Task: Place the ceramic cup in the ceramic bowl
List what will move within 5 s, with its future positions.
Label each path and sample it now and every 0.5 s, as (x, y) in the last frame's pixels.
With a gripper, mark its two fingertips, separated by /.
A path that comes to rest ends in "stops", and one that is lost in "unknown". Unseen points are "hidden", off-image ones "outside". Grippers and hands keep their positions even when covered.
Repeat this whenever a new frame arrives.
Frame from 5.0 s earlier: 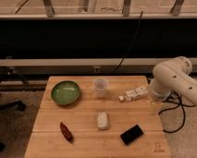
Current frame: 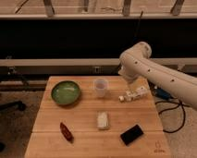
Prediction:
robot's right gripper: (131, 93)/(119, 76) (127, 92)/(115, 76) (124, 92)/(111, 76) (121, 92)/(109, 77) (121, 93)/(109, 78) (120, 94)/(108, 80) (119, 95)/(107, 81) (118, 96)/(105, 82) (117, 99)/(103, 85) (114, 100)/(100, 87) (111, 99)/(100, 90)

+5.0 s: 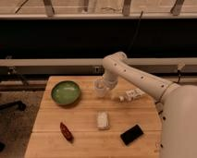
translucent white cup: (101, 88) (98, 87) (95, 87) (92, 86) (89, 85) (86, 85) (82, 84) (79, 84) (76, 83) (73, 82) (70, 82)
robot's right gripper: (111, 99)/(100, 90) (106, 96)/(104, 94) (105, 92)/(104, 91) (103, 89)/(102, 88) (97, 87)/(95, 86) (92, 86)/(90, 85) (84, 86)/(83, 86) (79, 86)/(78, 86) (77, 86)/(76, 85) stops

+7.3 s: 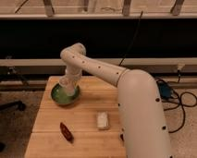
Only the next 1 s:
translucent white cup: (67, 86) (69, 90) (69, 89)
robot's right gripper: (80, 92)/(66, 87) (81, 93)/(63, 87) (81, 89)/(62, 83)

